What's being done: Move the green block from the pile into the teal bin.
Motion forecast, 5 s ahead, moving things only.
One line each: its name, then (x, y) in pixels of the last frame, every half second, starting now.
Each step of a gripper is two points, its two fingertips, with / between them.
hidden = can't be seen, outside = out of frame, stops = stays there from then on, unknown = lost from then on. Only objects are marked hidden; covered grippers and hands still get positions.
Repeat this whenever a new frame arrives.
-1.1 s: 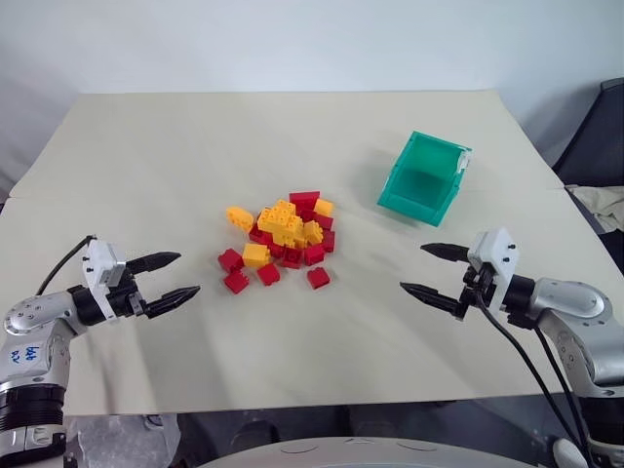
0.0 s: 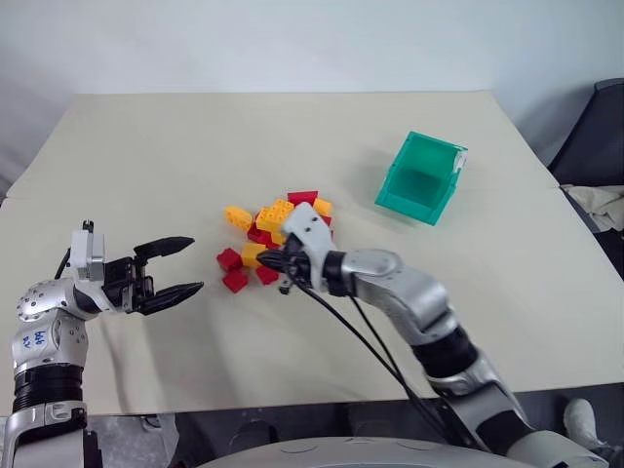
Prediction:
green block: hidden hidden (271, 225) (272, 224) (270, 224) (270, 224) (266, 225) (266, 223) (263, 219) (262, 210) (261, 201)
long yellow block: (274, 220) (282, 191) (295, 156) stops
small yellow block: (283, 208) (286, 171) (295, 127) (301, 128) (300, 128) (299, 128) (294, 130) (292, 131) (290, 130) (294, 129) (297, 128)
small yellow block: (290, 227) hidden (284, 197) (285, 197) (283, 197) (284, 199) hidden (277, 200) (276, 198) (280, 193) (284, 188)
small yellow block: hidden (308, 231) (302, 230) (303, 230) (301, 230) (301, 230) (296, 231) (304, 233) (338, 243) (344, 244) (351, 245)
left gripper: (195, 240)/(204, 284) (193, 233)/(204, 278) (191, 225)/(205, 269) (194, 227)/(209, 270) (191, 229)/(208, 271) (189, 232)/(206, 275) (186, 231)/(205, 274) (186, 230)/(205, 273) (186, 229)/(205, 272) (188, 228)/(209, 270) (191, 227)/(213, 269)
right gripper: (256, 255)/(256, 258) (273, 218)/(274, 221) (308, 177)/(308, 180) (331, 192)/(318, 227) (300, 187)/(288, 220) (266, 202)/(266, 237) (254, 209)/(256, 243) (258, 205)/(255, 238) (263, 204)/(257, 230) (267, 198)/(257, 217) (271, 192)/(258, 204)

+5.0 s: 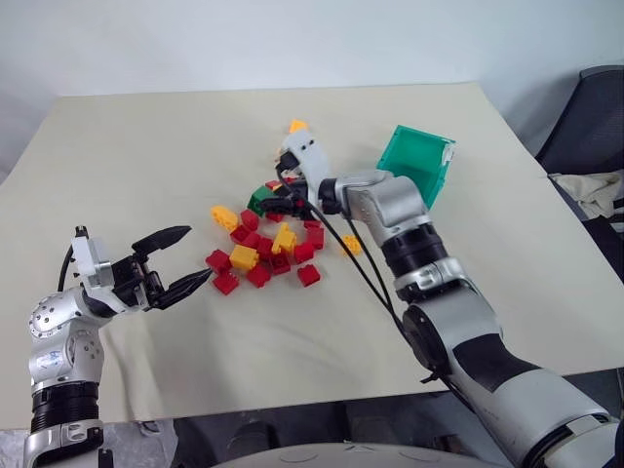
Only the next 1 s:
green block: (261, 201) (359, 178) (444, 171)
long yellow block: (291, 156) (299, 155) (305, 155)
small yellow block: (297, 128) (304, 127) (311, 127)
left gripper: (191, 227)/(213, 269) (249, 194)/(273, 232) (305, 151)/(332, 187)
right gripper: (271, 192)/(258, 204) (363, 172)/(353, 177) (462, 160)/(435, 147)

